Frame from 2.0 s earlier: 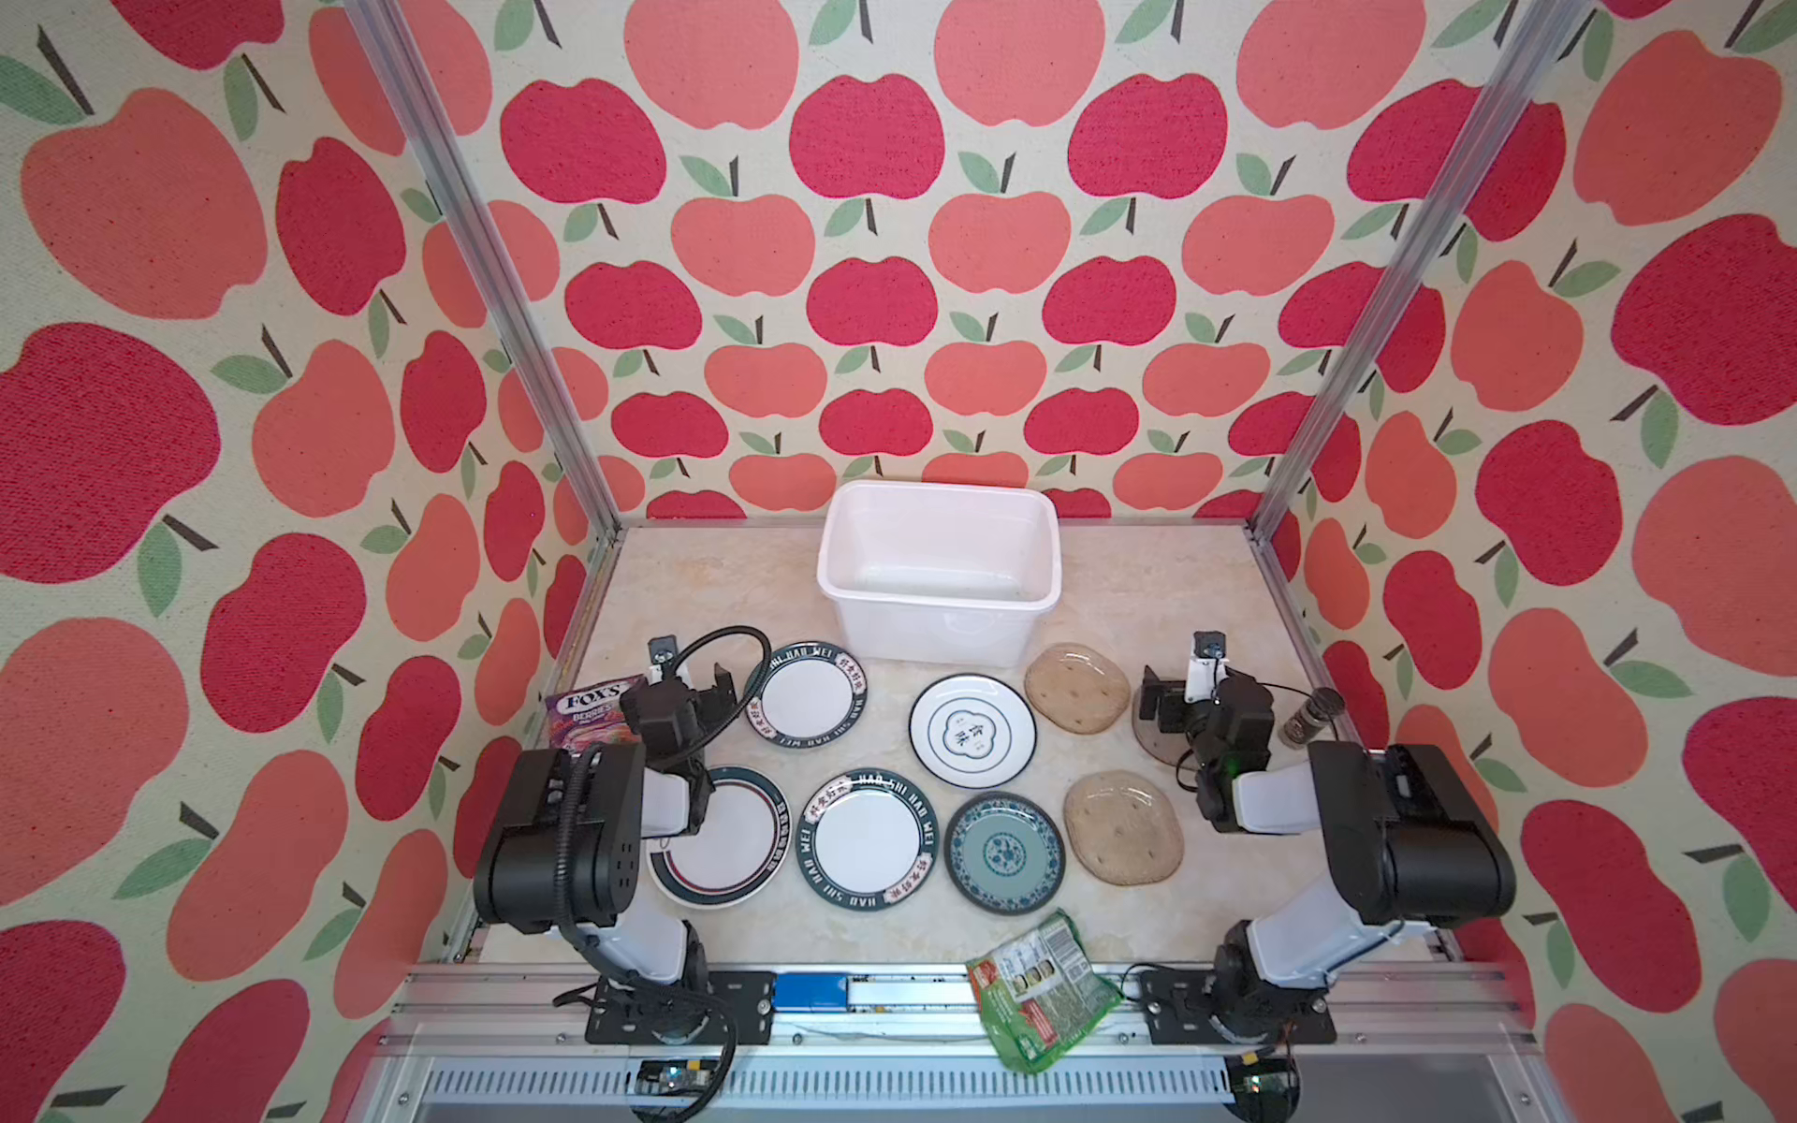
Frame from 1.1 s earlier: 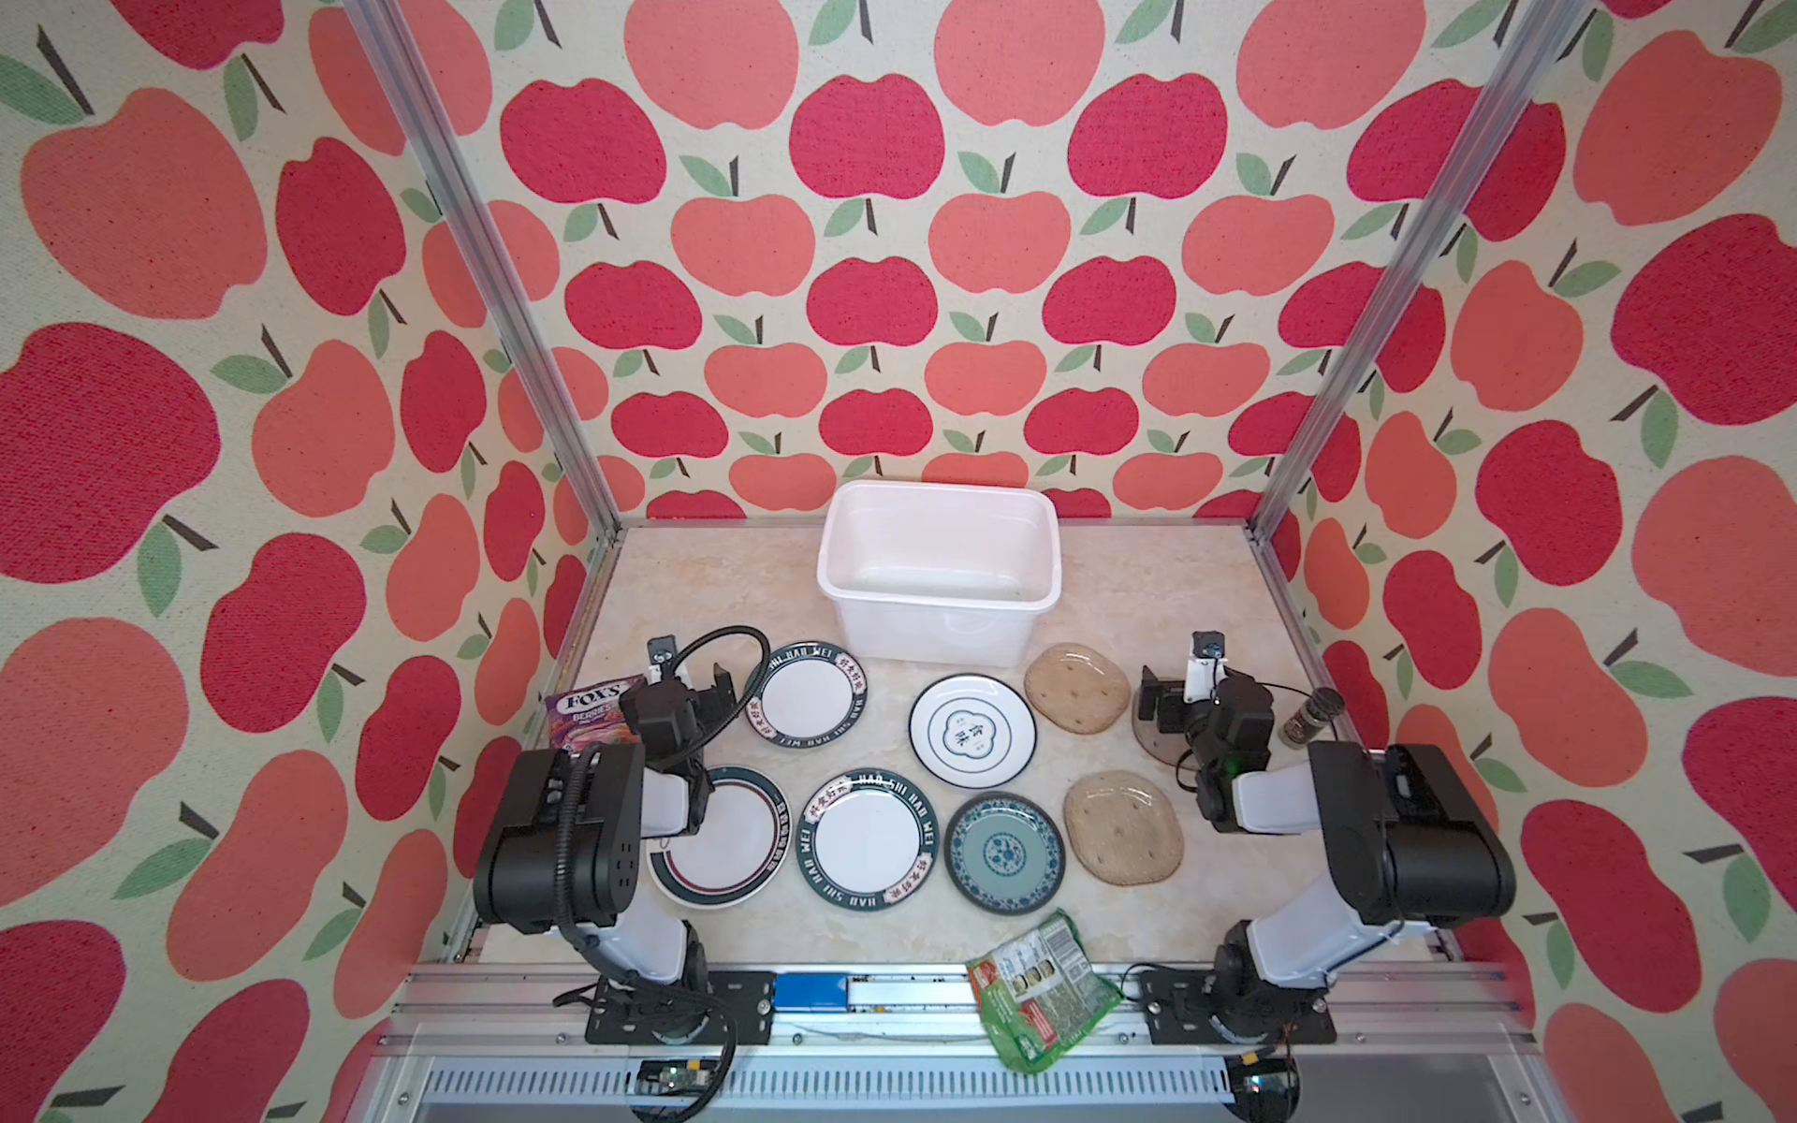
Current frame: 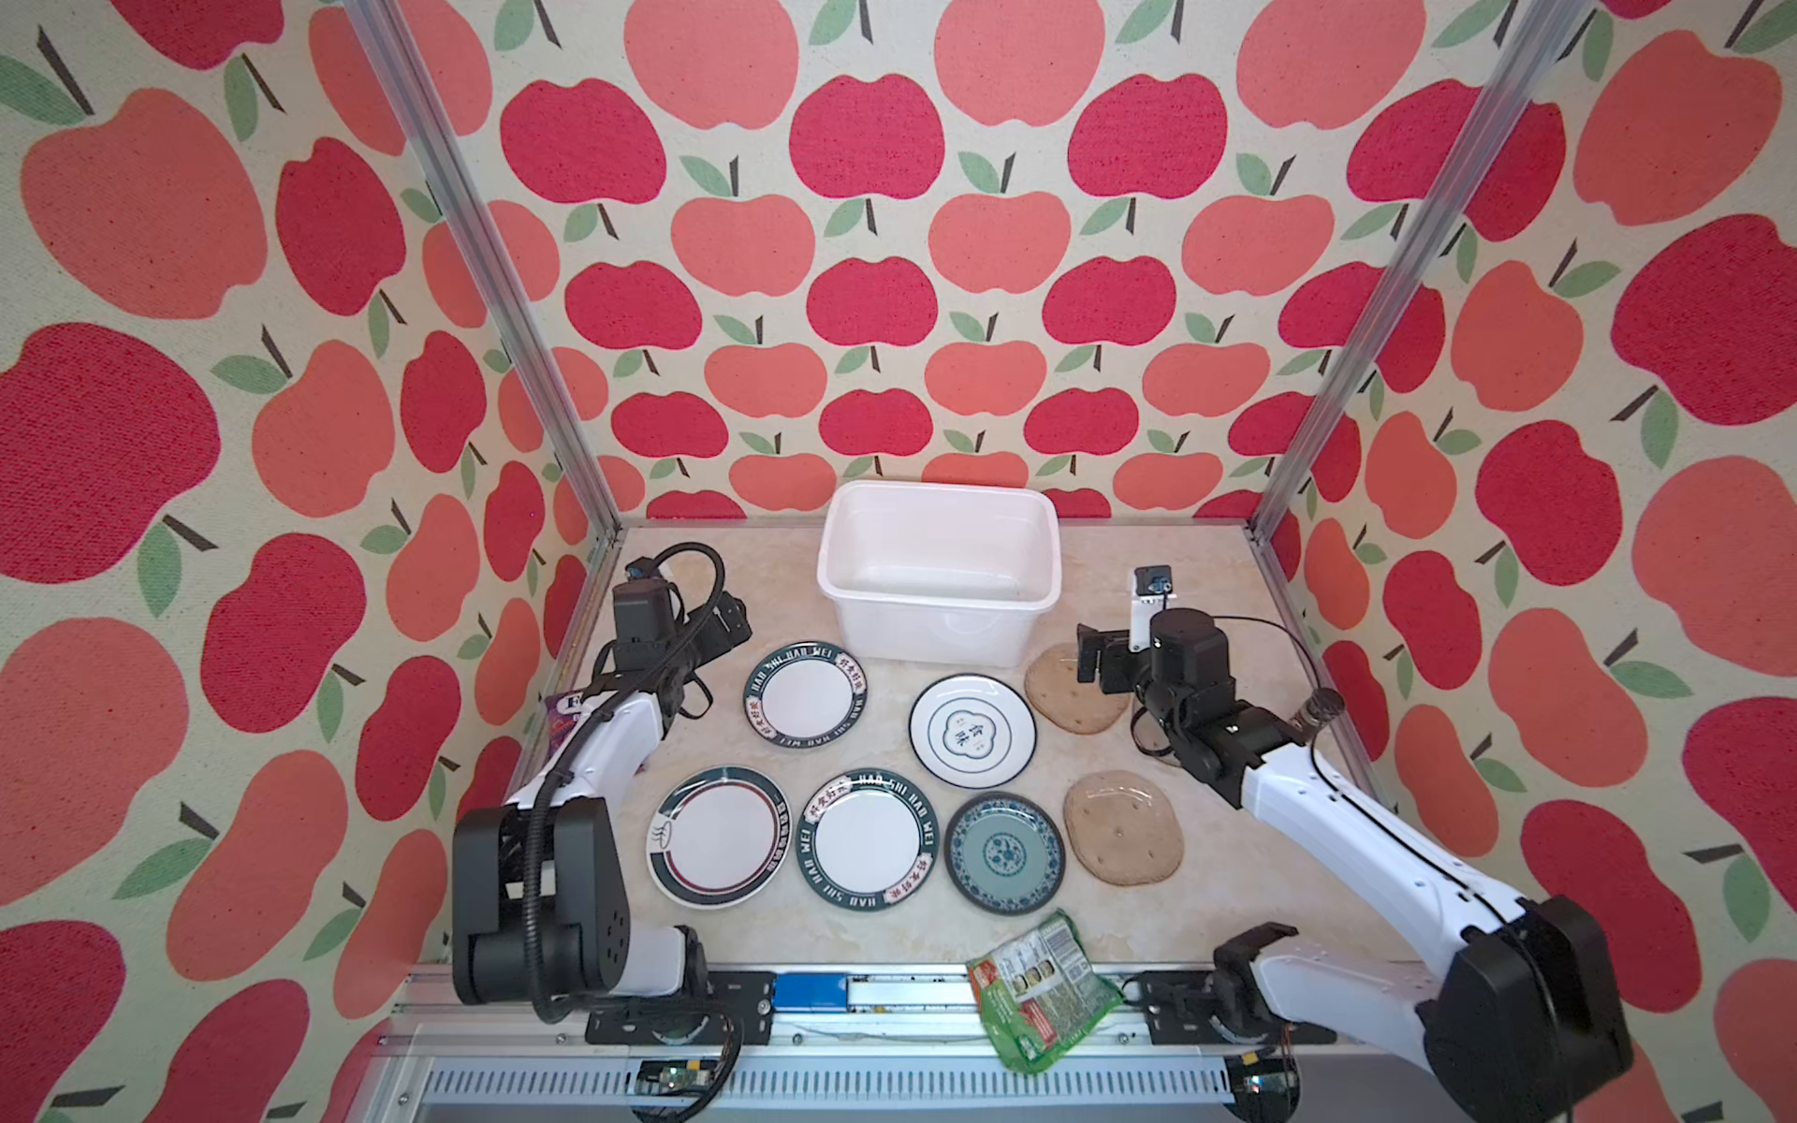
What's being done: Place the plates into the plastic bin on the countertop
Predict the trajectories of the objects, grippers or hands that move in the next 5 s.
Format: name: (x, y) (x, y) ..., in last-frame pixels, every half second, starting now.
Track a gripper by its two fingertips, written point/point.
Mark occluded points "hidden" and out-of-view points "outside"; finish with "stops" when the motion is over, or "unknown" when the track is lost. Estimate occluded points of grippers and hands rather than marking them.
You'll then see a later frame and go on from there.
white plate with green lettered rim: (806, 693) (806, 693) (808, 693) (814, 693) (824, 692) (829, 684) (813, 666) (764, 597) (860, 541) (913, 533) (914, 548)
left gripper: (699, 601)/(736, 598) (727, 646)/(764, 665) (750, 668)/(764, 688) (766, 671)/(770, 687) (777, 682)/(777, 693) (781, 679)/(781, 688) (759, 655)/(759, 664) (705, 591)/(705, 602) (810, 525)/(807, 536) (865, 514)/(862, 522) (872, 520)/(868, 529)
right gripper: (1078, 626)/(1129, 632) (1028, 646)/(1059, 643) (1020, 638)/(1054, 633) (1019, 637)/(1053, 632) (1020, 637)/(1053, 631) (1021, 630)/(1055, 624) (1019, 608)/(1050, 603) (1019, 591)/(1050, 585) (1056, 548)/(1085, 543) (1064, 542)/(1089, 519) (1045, 540)/(1072, 514)

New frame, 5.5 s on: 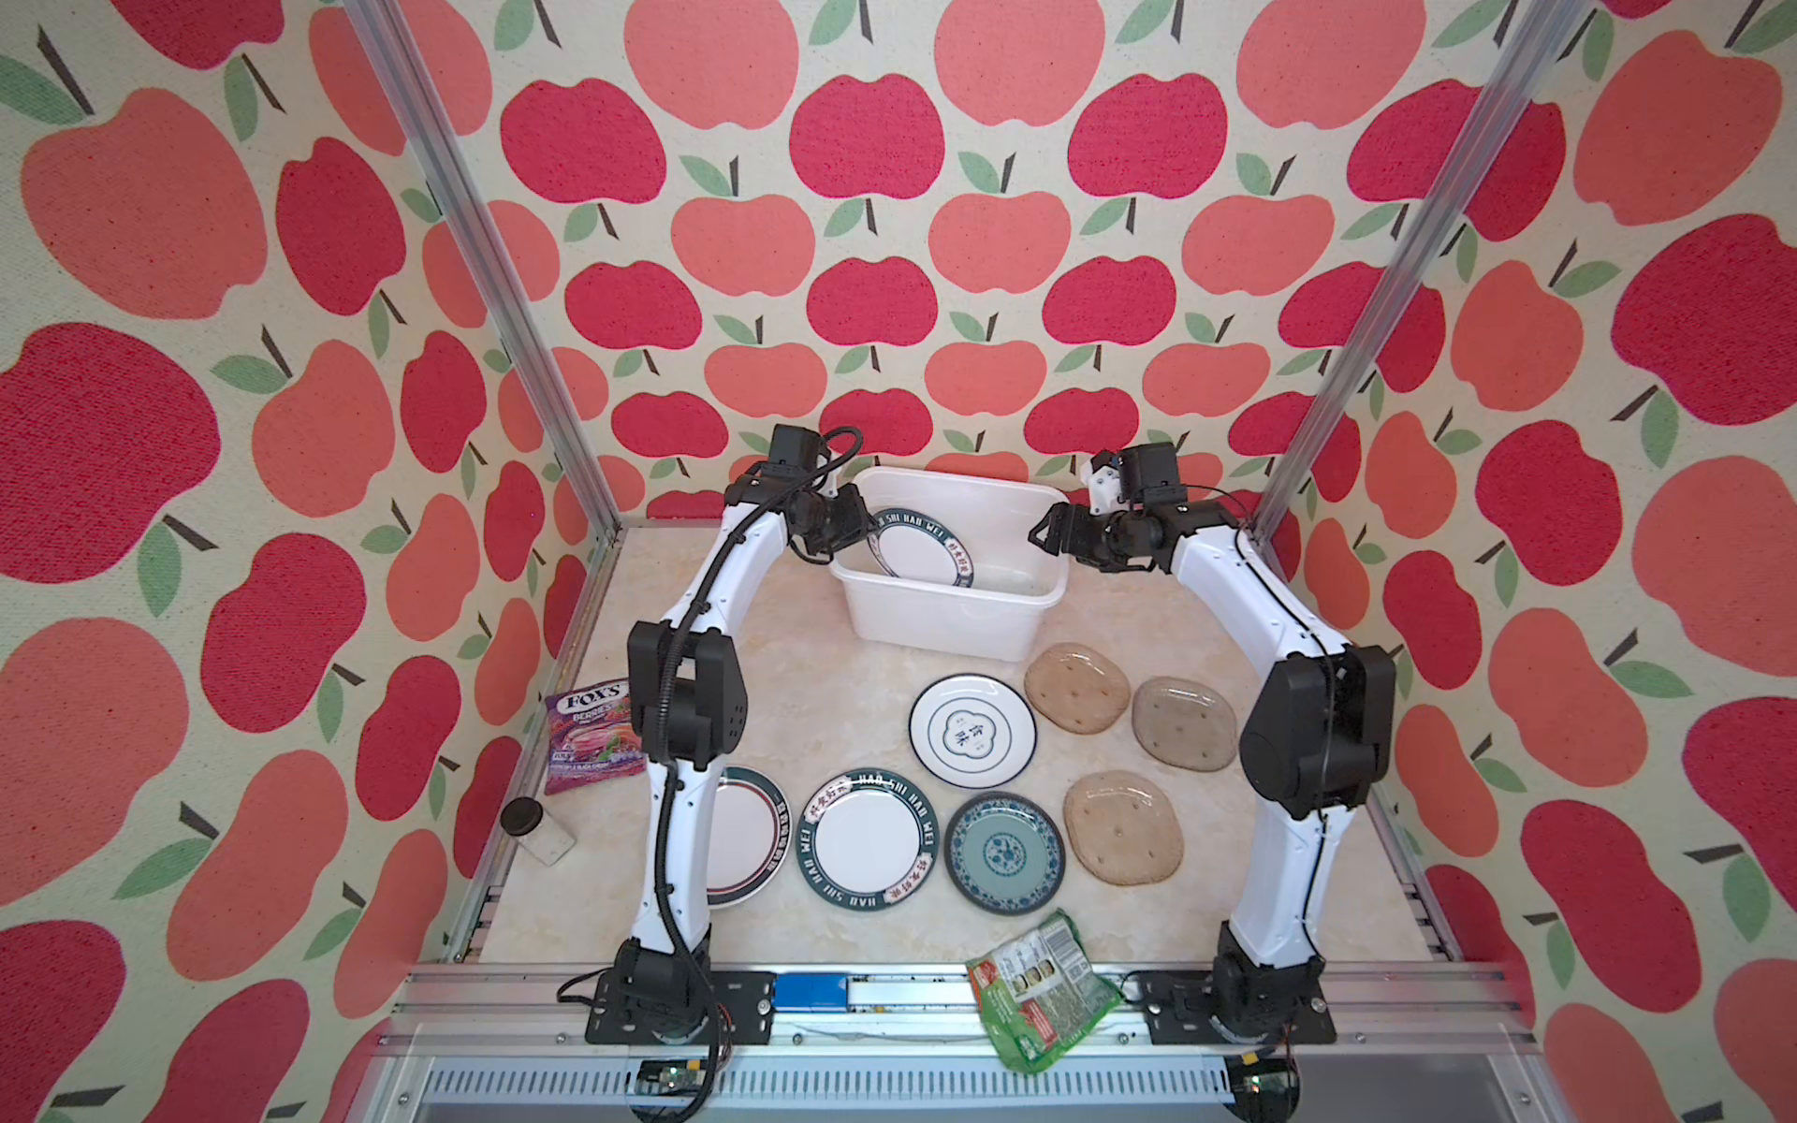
white plastic bin: (949, 564) (918, 570) stops
white plate with green lettered rim: (915, 561) (898, 598) (893, 604) (890, 604) (890, 604) (890, 604) (890, 604) (891, 603) (892, 601) (893, 601) hidden
white plate with thin dark rim and centre emblem: (971, 730) (971, 730) (971, 730) (971, 730) (971, 730) (971, 730) (971, 730) (971, 727) (969, 718) (975, 724) (919, 565)
left gripper: (879, 525)/(873, 536) (882, 536)/(848, 561) (868, 531)/(837, 556) (846, 509)/(863, 546) (867, 577)/(881, 609) (888, 645)/(900, 671) (908, 694)/(917, 714) (920, 702)/(925, 715) (919, 702)/(919, 711) (918, 700)/(918, 708) (856, 556)/(856, 564)
right gripper: (1028, 539)/(1056, 508) (1014, 556)/(1039, 522) (988, 550)/(1011, 517) (1007, 517)/(1028, 487) (1014, 533)/(1037, 508) (1020, 550)/(1047, 528) (1027, 564)/(1055, 545) (1033, 569)/(1061, 550) (1040, 568)/(1068, 548) (1040, 557)/(1070, 535) (1028, 555)/(1056, 530)

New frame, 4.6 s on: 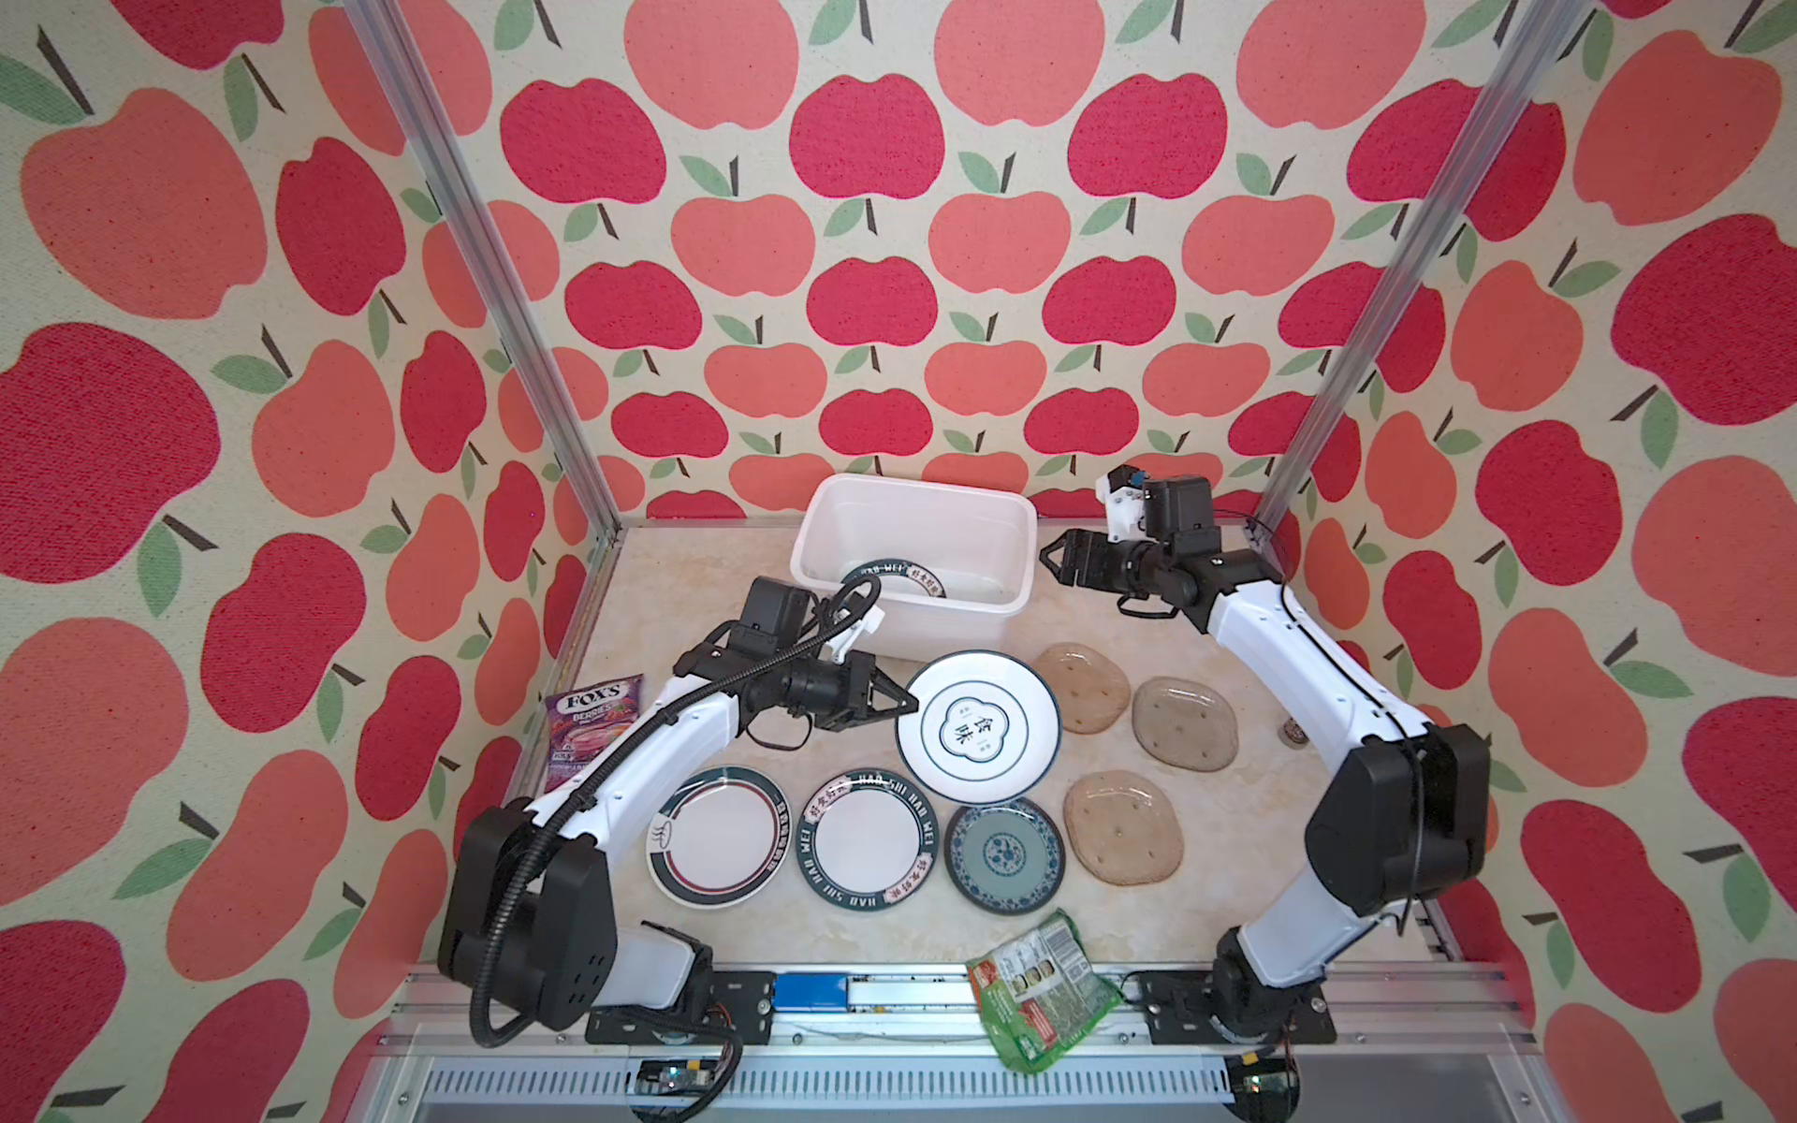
white plate with thin dark rim and centre emblem: (977, 727) (908, 560) (886, 554) (882, 590) stops
left gripper: (918, 699)/(918, 707) (850, 550)/(850, 558) (842, 536)/(841, 545) (856, 539)/(834, 559) (842, 464)/(848, 492) (838, 470)/(861, 505) (815, 566)/(843, 600) (777, 623)/(814, 654) (771, 624)/(810, 654) (763, 625)/(800, 653) (749, 620)/(788, 648)
right gripper: (1039, 553)/(1070, 531) (1028, 553)/(1056, 528) (1028, 546)/(1056, 524) (1025, 545)/(1056, 522) (1025, 541)/(1056, 520) (1000, 584)/(1035, 561) (953, 691)/(986, 675) (922, 779)/(947, 774) (910, 795)/(934, 793) (901, 798)/(919, 801) (902, 800)/(910, 806)

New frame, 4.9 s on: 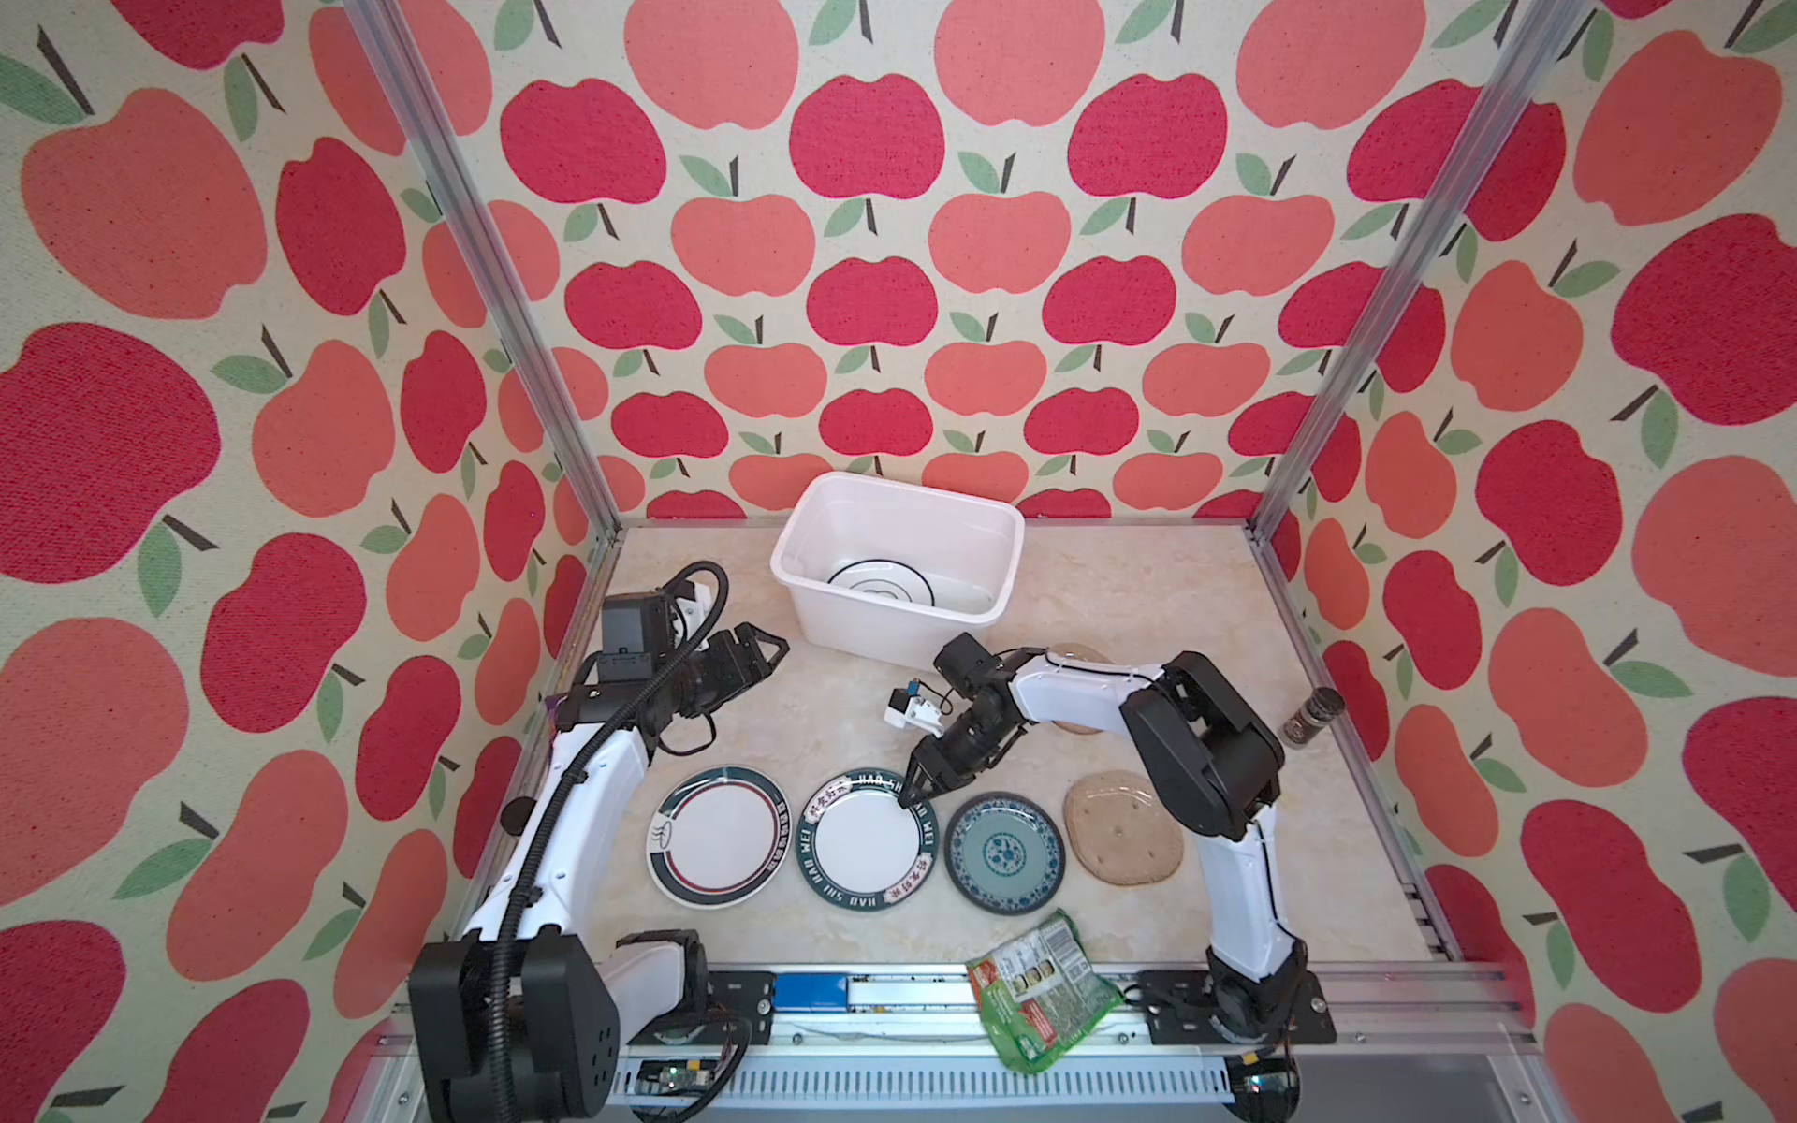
white plastic bin: (898, 573) (898, 573) (898, 573) (898, 573) (898, 573) (898, 573) (898, 573) (901, 573) (907, 604) stops
white plate with green lettered rim: (868, 839) (863, 842) (864, 835) (871, 809) (885, 726) (915, 452) (929, 477) (921, 528) (898, 561) (907, 605) (903, 632)
left gripper: (750, 620)/(789, 649) (745, 618)/(784, 644) (742, 608)/(782, 630) (727, 586)/(766, 605) (709, 552)/(747, 571) (716, 503)/(750, 522) (781, 503)/(812, 525) (783, 533)/(803, 559) (789, 561)/(806, 587) stops
right gripper: (901, 800)/(910, 806) (904, 800)/(910, 806) (906, 791)/(912, 796) (919, 762)/(923, 770) (944, 682)/(946, 693) (988, 444)/(988, 455) (980, 472)/(980, 480) (969, 519)/(971, 528) (949, 542)/(952, 550) (950, 578)/(958, 586) (954, 578)/(973, 584)

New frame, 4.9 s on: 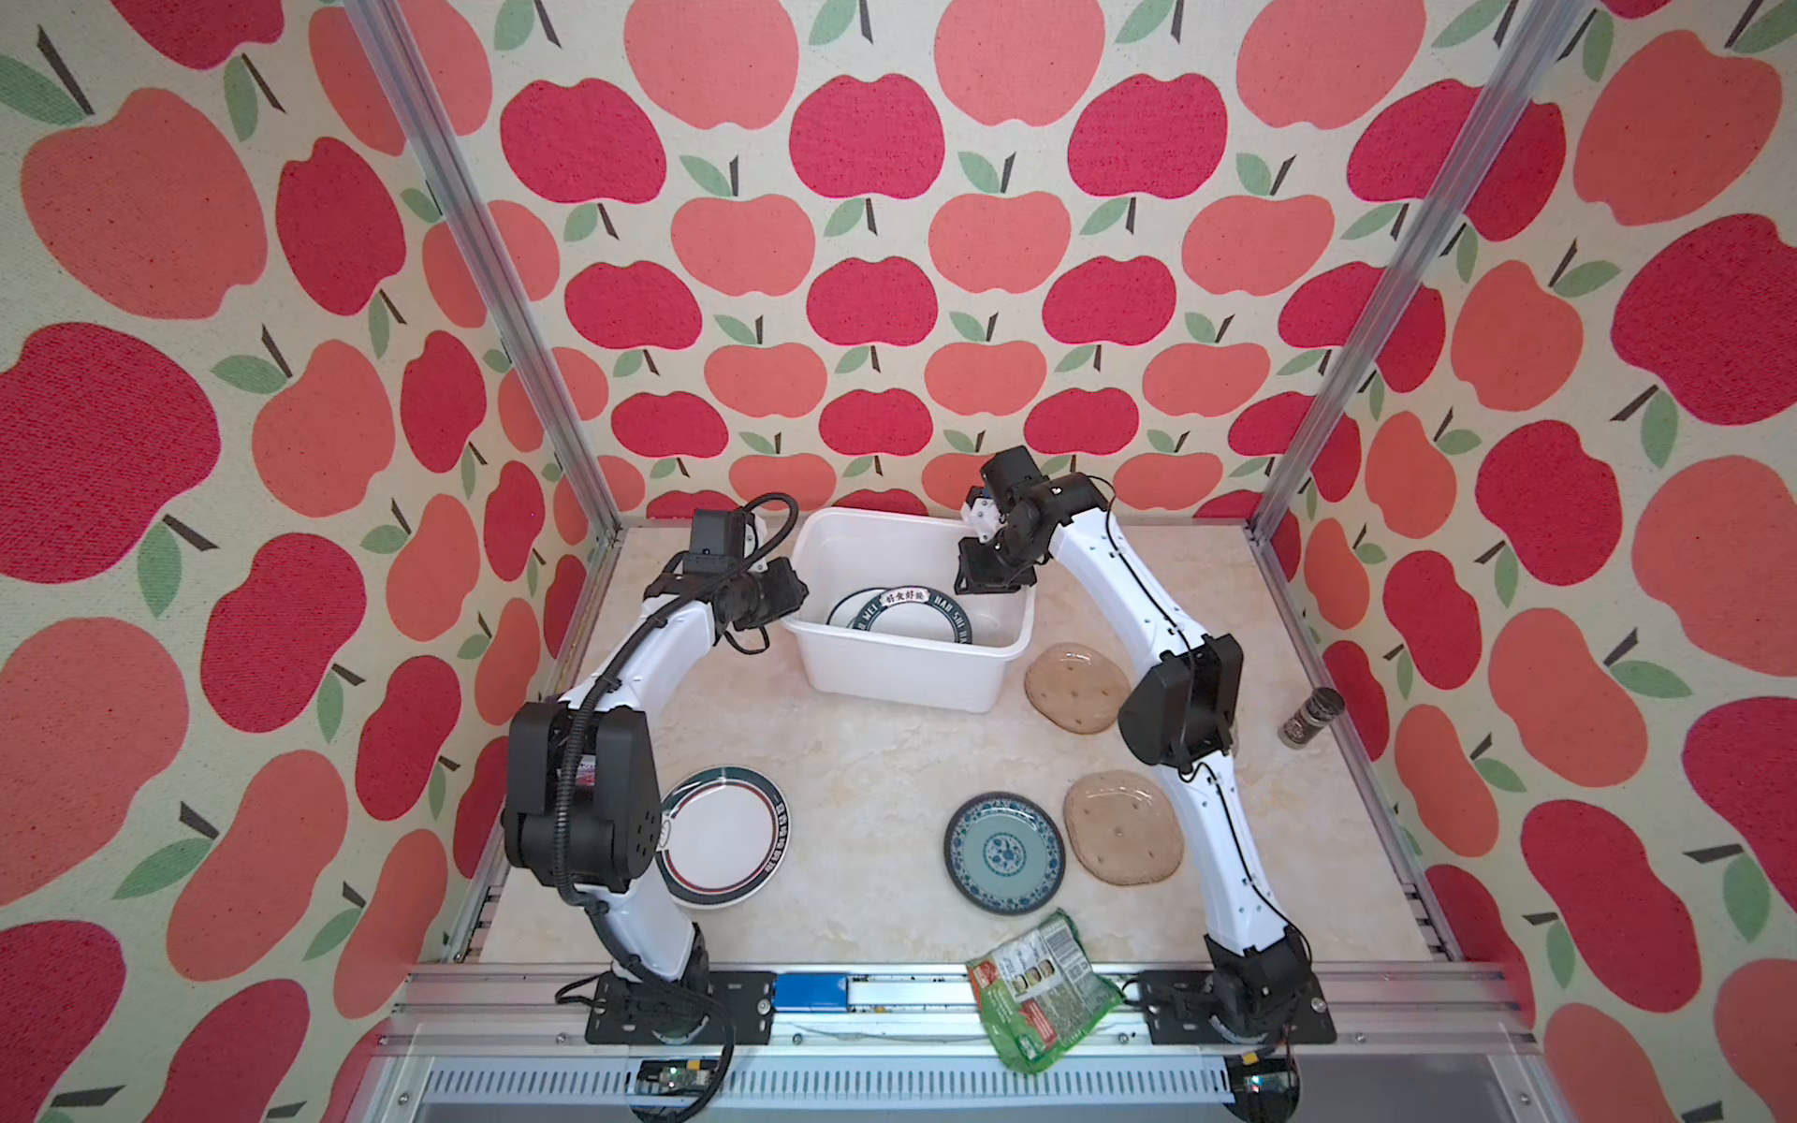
left gripper: (795, 573)/(809, 592) (792, 578)/(806, 603) (802, 616)/(818, 643) (807, 633)/(824, 660) (809, 610)/(826, 637) (812, 573)/(828, 606) (748, 531)/(778, 570) (730, 620)/(758, 646) (704, 636)/(734, 651) stops
right gripper: (955, 587)/(971, 592) (952, 542)/(977, 553) (993, 578)/(1018, 592) (1013, 580)/(1038, 597) (973, 586)/(1000, 605) (910, 626)/(943, 643) (865, 742)/(899, 754) (806, 820)/(840, 823) (785, 812)/(805, 823) (774, 807)/(787, 818) (768, 810)/(774, 819)

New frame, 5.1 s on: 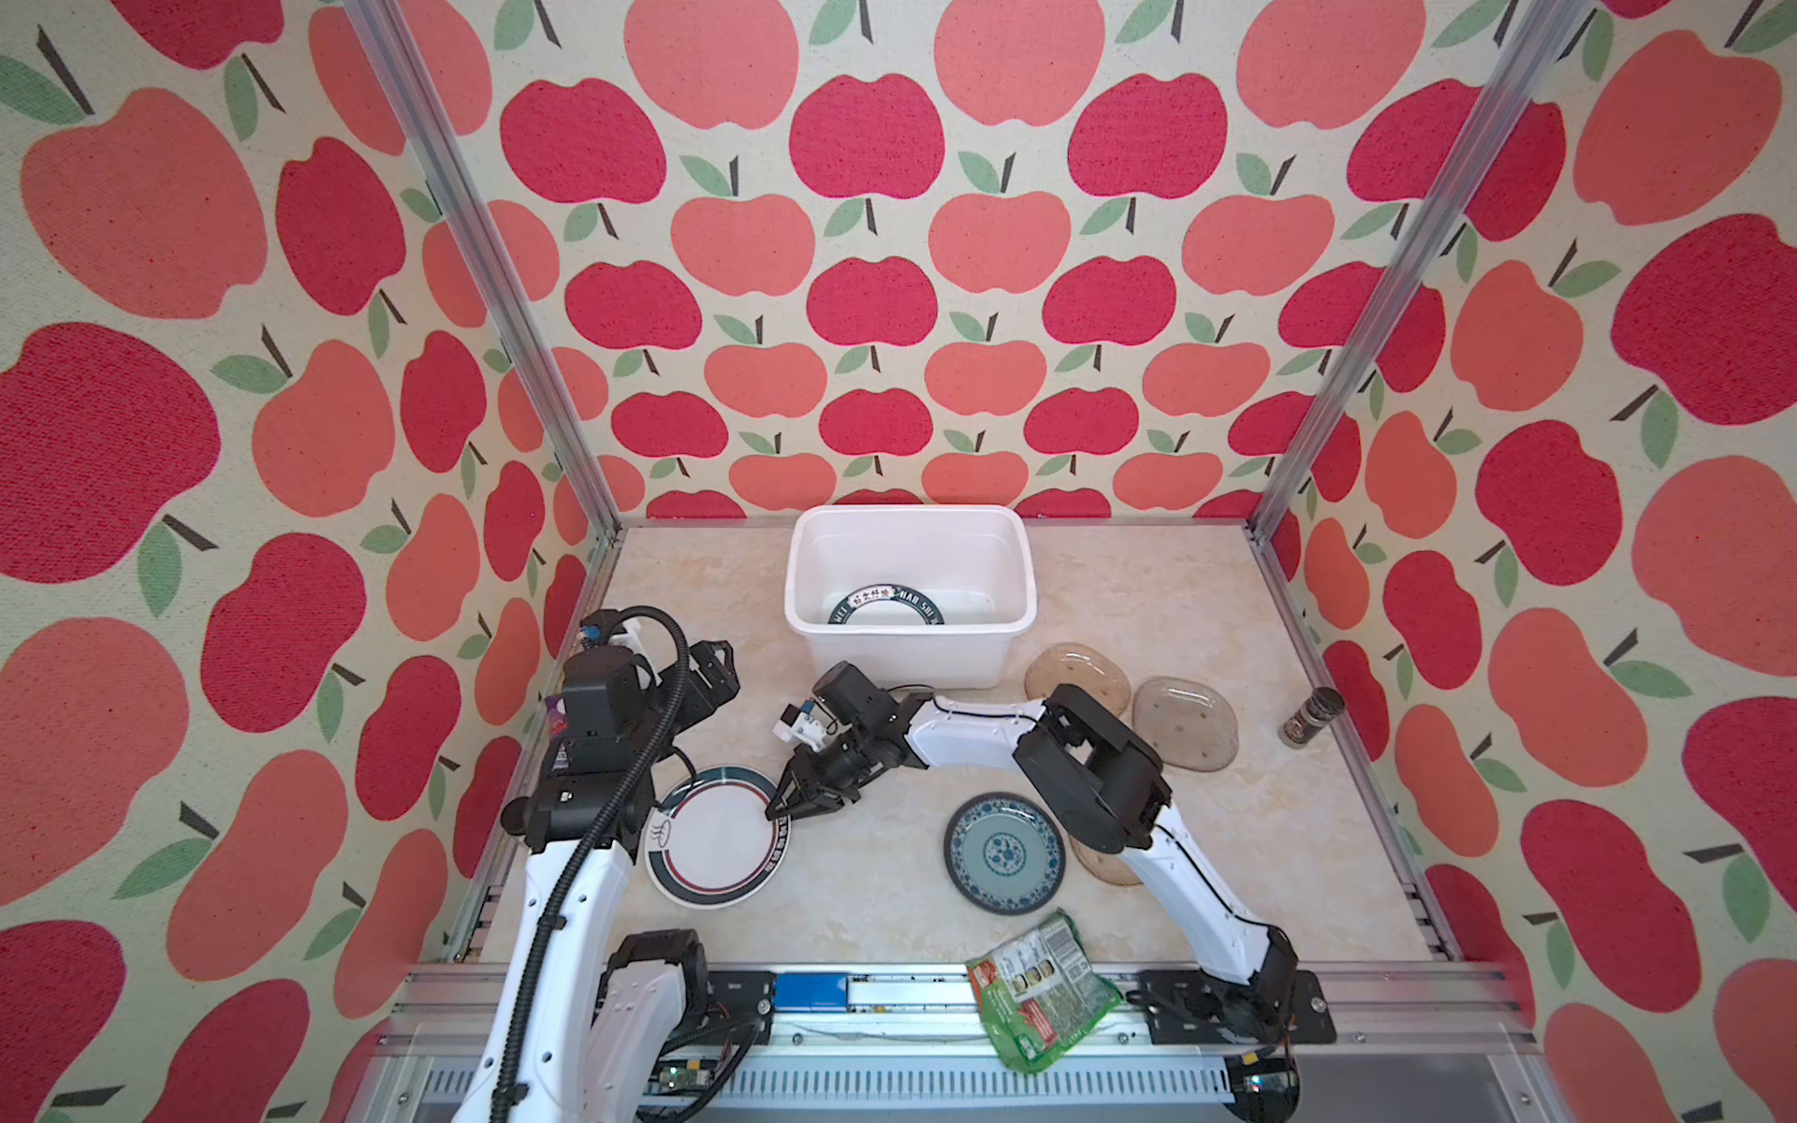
white plate with green and red striped rim: (719, 837) (724, 839) (809, 774) (875, 602) (901, 547) (886, 580) (900, 603) (904, 615) stops
left gripper: (702, 643)/(733, 657) (702, 646)/(733, 660) (694, 617)/(725, 626) (697, 582)/(726, 591) (699, 570)/(730, 581) (699, 573)/(730, 584) (698, 574)/(729, 585) (696, 576)/(727, 587) (706, 578)/(737, 590) (757, 592)/(787, 606) (894, 684)/(922, 708)
right gripper: (767, 811)/(772, 820) (781, 817)/(786, 825) (870, 751)/(876, 760) (936, 596)/(941, 607) (952, 550)/(955, 559) (933, 580)/(936, 588) (942, 598)/(950, 606) (946, 603)/(958, 612) (944, 580)/(969, 599) (960, 506)/(985, 521) (999, 575)/(1027, 597)

